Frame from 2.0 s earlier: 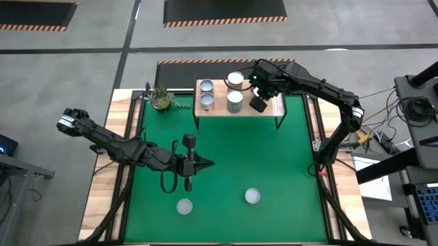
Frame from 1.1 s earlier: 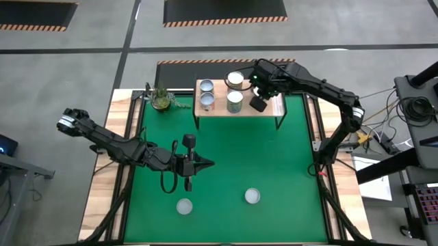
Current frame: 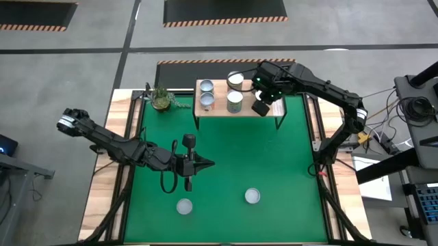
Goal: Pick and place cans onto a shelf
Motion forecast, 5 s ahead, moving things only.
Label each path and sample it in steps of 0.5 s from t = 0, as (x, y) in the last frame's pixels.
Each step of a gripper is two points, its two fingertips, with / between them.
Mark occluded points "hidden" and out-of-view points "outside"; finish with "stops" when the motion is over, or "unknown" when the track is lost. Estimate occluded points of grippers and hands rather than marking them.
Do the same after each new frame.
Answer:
robot's right gripper: (263, 98)/(263, 98) (261, 100)/(261, 100) (263, 97)/(263, 97) (259, 84)/(259, 84) (259, 76)/(259, 76) (259, 77)/(259, 77) (261, 80)/(261, 80) (259, 83)/(259, 83) (259, 81)/(259, 81) (262, 76)/(262, 76) (259, 96)/(259, 96)

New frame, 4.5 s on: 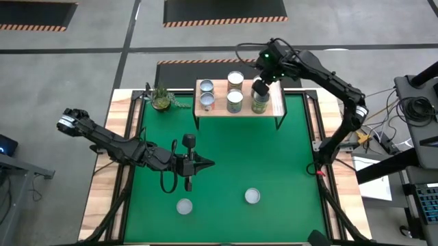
robot's right gripper: (262, 76)/(262, 76) (259, 96)/(259, 96) (266, 148)/(266, 148) (272, 183)/(272, 183) (266, 198)/(266, 198) (265, 201)/(264, 194) (260, 207)/(257, 192) (253, 204)/(251, 193) (257, 193)/(255, 182) (255, 196)/(252, 182) (253, 209)/(250, 193)

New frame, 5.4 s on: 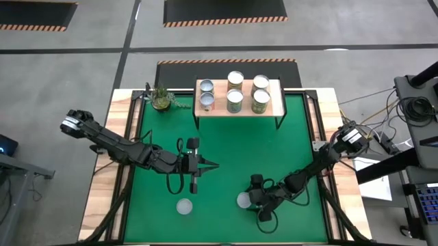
small silver-topped can: (244, 200) (243, 199) (247, 189) (264, 155) (280, 123) (282, 107) (278, 103) (276, 103) stops
robot's right gripper: (246, 209)/(244, 194) (245, 207)/(243, 194) (248, 202)/(246, 188) (263, 161)/(264, 149) (277, 126)/(283, 118) (280, 109)/(288, 100) (275, 104)/(283, 95) (272, 106)/(280, 96) (277, 106)/(285, 95) (278, 112)/(278, 111) (277, 108)/(277, 108)

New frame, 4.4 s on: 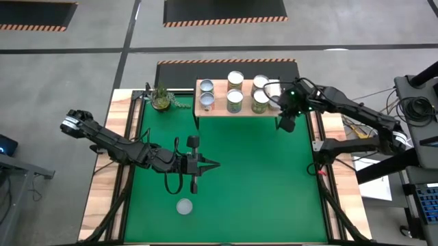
small silver-topped can: (275, 104) (274, 103) (274, 99) (274, 96) stops
small silver-topped can: (184, 206) (184, 206) (184, 206) (184, 206) (184, 206) (184, 206) (185, 206) (224, 186) (234, 180) stops
robot's left gripper: (220, 164)/(220, 164) (220, 164)/(220, 164) (220, 164)/(220, 164) (220, 164)/(220, 164) (218, 169)/(218, 169) (193, 212)/(193, 212) (169, 218)/(169, 218) (214, 202)/(214, 202) (230, 199)/(230, 199) (222, 178)/(222, 178) (219, 178)/(219, 178)
robot's right gripper: (278, 114)/(280, 110) (276, 109)/(276, 109) (275, 102)/(275, 102) (275, 97)/(275, 97) (278, 113)/(278, 113) (275, 129)/(275, 129) (267, 135)/(267, 135) (261, 141)/(261, 141) (255, 168)/(255, 168) (251, 176)/(251, 176) (246, 184)/(245, 174)

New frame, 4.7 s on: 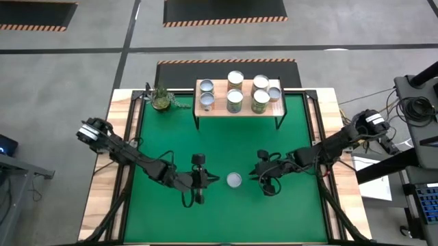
small silver-topped can: (234, 180) (234, 180) (235, 180) (239, 175) (261, 149) (276, 128) (280, 120) (281, 115) (279, 114) (278, 112) (277, 111)
robot's right gripper: (250, 178)/(249, 175) (242, 187)/(240, 172) (234, 189)/(232, 174) (237, 185)/(236, 173) (261, 154)/(263, 143) (272, 130)/(279, 120) (277, 120)/(284, 112) (277, 119)/(285, 111) (275, 118)/(283, 110) (272, 116)/(281, 107) (274, 113)/(284, 102)

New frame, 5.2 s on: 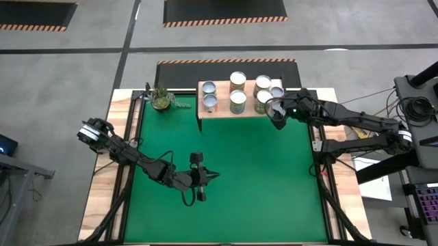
robot's right gripper: (273, 109)/(284, 98) (276, 114)/(285, 103) (279, 117)/(284, 111) (281, 121)/(281, 121) (277, 119)/(277, 119) (277, 115)/(277, 115) (278, 113)/(278, 113) (279, 107)/(279, 106) stops

